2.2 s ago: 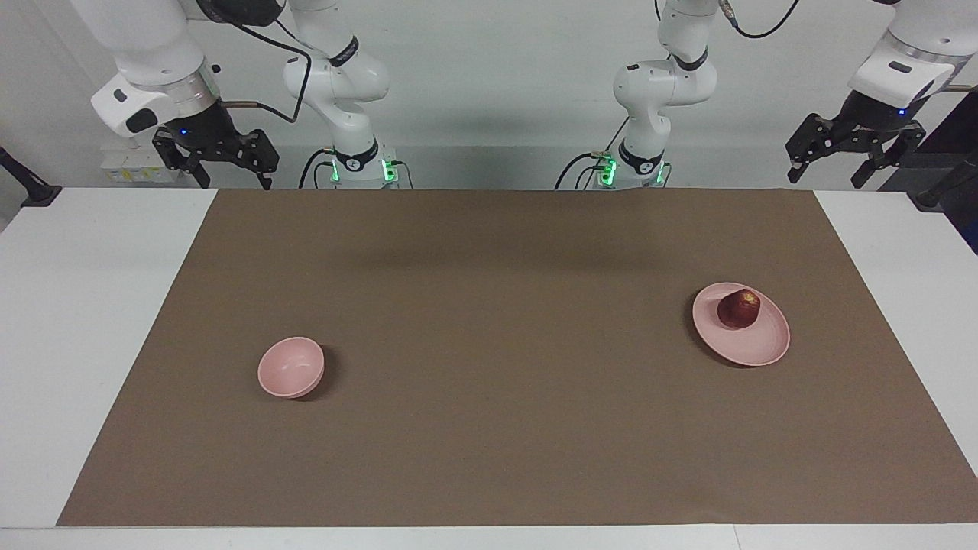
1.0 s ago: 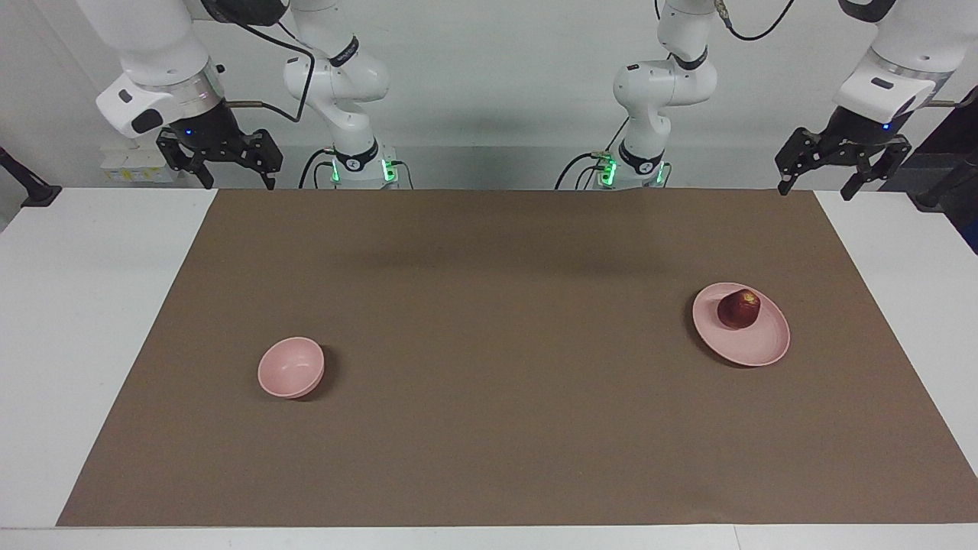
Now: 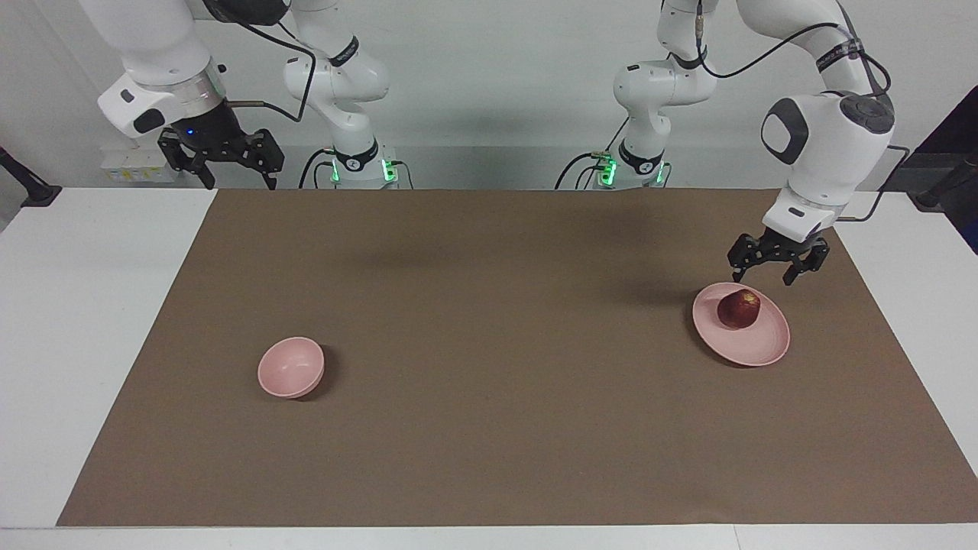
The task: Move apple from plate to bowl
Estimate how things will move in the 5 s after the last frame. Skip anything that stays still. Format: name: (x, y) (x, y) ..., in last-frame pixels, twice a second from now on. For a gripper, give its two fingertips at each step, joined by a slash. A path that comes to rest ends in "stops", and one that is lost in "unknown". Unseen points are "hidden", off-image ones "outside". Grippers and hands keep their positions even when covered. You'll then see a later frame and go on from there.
red apple: (738, 309) (738, 309) (739, 310) (744, 313) (748, 317) (726, 310) (660, 297) (611, 283) (571, 264) (534, 240) (510, 229)
robot's left gripper: (738, 281)/(785, 283) (729, 306)/(772, 306) (721, 315)/(762, 315) (720, 316)/(754, 316) (735, 325)/(772, 326) (705, 309)/(742, 313) (634, 294)/(664, 303) (593, 278)/(612, 290) (556, 256)/(572, 274) (515, 227)/(532, 247) (492, 219)/(511, 240)
robot's right gripper: (213, 184)/(271, 185) (231, 185)/(284, 189) (291, 194)/(327, 210) (347, 206)/(366, 235) (392, 210)/(402, 245) (432, 206)/(441, 242) (456, 205)/(463, 241) (470, 203)/(475, 238) (489, 207)/(493, 241) (489, 211)/(493, 245) (486, 217)/(490, 253)

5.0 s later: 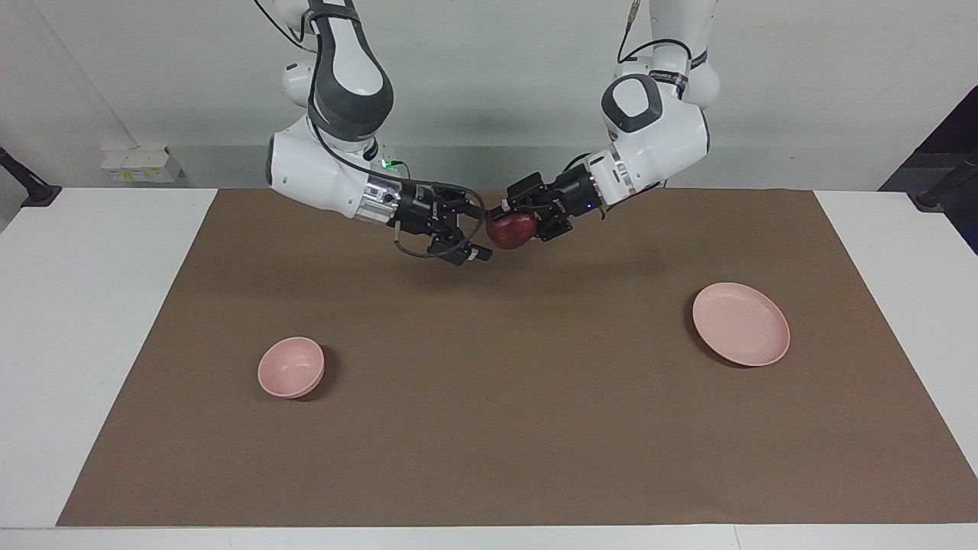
red apple: (510, 229) (509, 229) (507, 228) (507, 227) (507, 225) (485, 224) (445, 226) (362, 261) (303, 299) (278, 317) (276, 342)
robot's left gripper: (492, 219)/(511, 240) (487, 220)/(506, 241) (486, 220)/(505, 241) (486, 219)/(504, 241) (484, 214)/(506, 240) (488, 215)/(510, 241) (518, 234)/(541, 258) (584, 266)/(620, 283) (682, 261)/(732, 273) (729, 215)/(787, 225) (737, 212)/(795, 222)
robot's right gripper: (486, 217)/(490, 253) (493, 213)/(500, 247) (494, 211)/(502, 244) (495, 215)/(502, 242) (495, 213)/(503, 239) (491, 209)/(500, 235) (438, 215)/(446, 241) (350, 252)/(355, 276) (285, 291)/(298, 314) (253, 316)/(275, 340) (262, 345)/(284, 370)

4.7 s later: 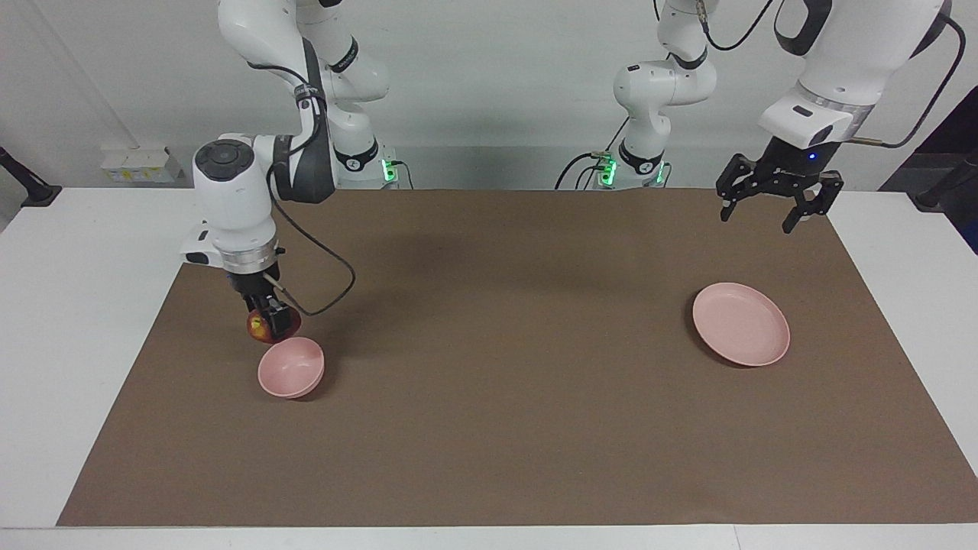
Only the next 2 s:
red apple: (274, 322) (278, 356) (284, 366) (294, 367) (296, 365)
robot's left gripper: (729, 211)/(788, 222) (740, 212)/(799, 222) (739, 211)/(797, 221) (753, 195)/(810, 203) (759, 183)/(818, 191)
robot's right gripper: (256, 332)/(279, 356) (264, 352)/(286, 377) (268, 348)/(296, 379) (268, 325)/(304, 352) (245, 298)/(295, 310)

